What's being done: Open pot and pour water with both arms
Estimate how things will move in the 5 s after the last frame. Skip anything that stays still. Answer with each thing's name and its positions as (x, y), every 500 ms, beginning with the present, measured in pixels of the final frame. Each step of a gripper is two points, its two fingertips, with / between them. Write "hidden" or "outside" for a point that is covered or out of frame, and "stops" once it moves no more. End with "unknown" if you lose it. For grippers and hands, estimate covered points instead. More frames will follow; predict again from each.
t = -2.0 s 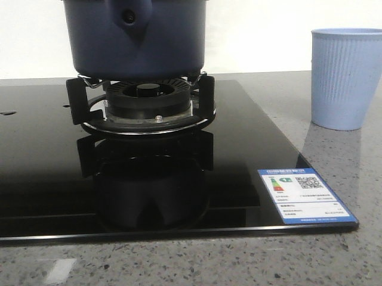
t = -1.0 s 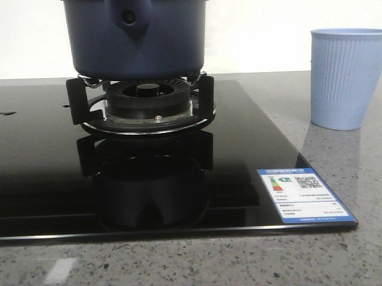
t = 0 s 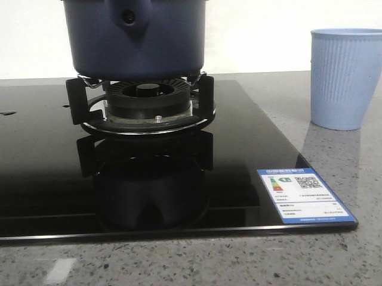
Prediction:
light blue ribbed cup: (345, 78) (345, 78) (345, 78) (345, 78) (345, 78) (345, 78) (345, 78) (345, 78) (345, 78) (345, 78) (325, 75)
right gripper: outside outside outside outside outside outside outside outside outside (340, 21)/(367, 21) (301, 49)/(334, 46)

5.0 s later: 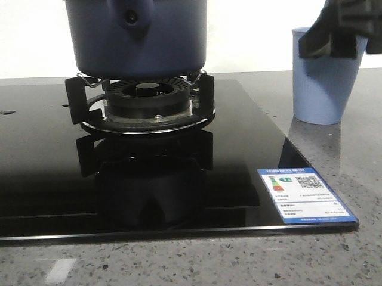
light blue ribbed cup: (325, 75) (324, 75) (328, 60) hidden hidden hidden hidden hidden hidden hidden hidden
right gripper: (301, 49)/(334, 46) (292, 60)/(328, 56) (299, 44)/(333, 42) outside outside outside outside outside outside outside outside

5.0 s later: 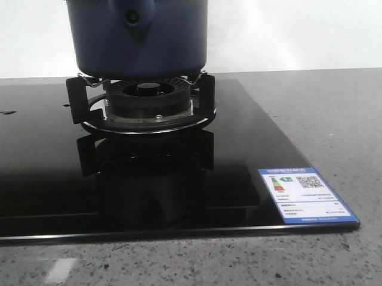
light blue ribbed cup: hidden (378, 12) (361, 76) (363, 82) stops

